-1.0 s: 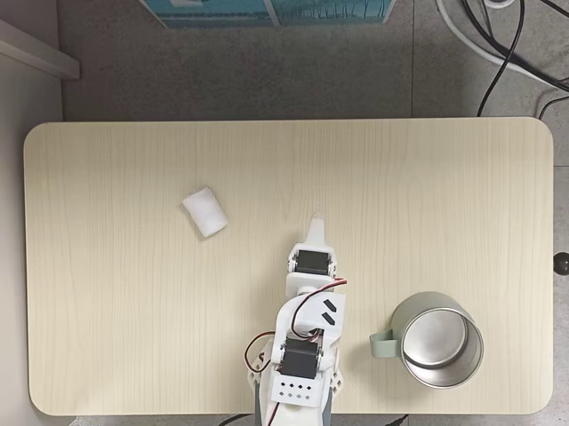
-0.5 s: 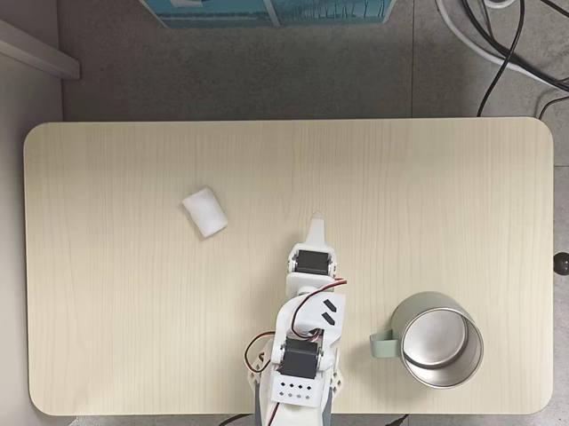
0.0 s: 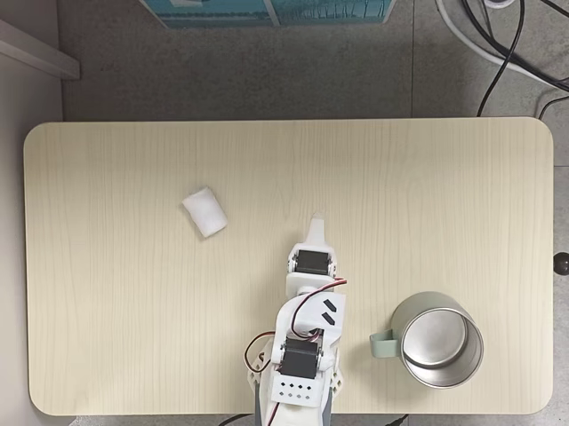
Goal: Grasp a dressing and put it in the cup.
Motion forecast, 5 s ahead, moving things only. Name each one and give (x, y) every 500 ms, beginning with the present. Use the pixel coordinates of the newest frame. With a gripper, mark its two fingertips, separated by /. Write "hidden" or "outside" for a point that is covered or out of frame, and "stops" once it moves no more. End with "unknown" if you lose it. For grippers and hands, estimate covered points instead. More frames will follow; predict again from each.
white gauze dressing: (205, 212) (205, 212) (205, 212) (205, 212) hidden hidden hidden hidden (261, 214) (379, 253) (435, 324)
white robot gripper: (317, 212)/(317, 217) (308, 213)/(308, 216) (250, 214)/(269, 219) (201, 238)/(231, 241) (184, 222)/(227, 207) (188, 219)/(222, 203) (196, 217)/(219, 207) (221, 214)/(242, 212) (246, 211)/(265, 216) (380, 245)/(382, 254) (442, 320)/(431, 329)

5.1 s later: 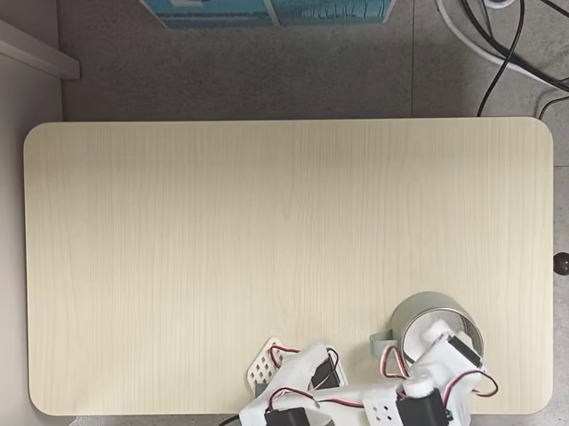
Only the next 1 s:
white robot gripper: (449, 336)/(437, 345) (455, 345)/(431, 346) (471, 335)/(424, 358)

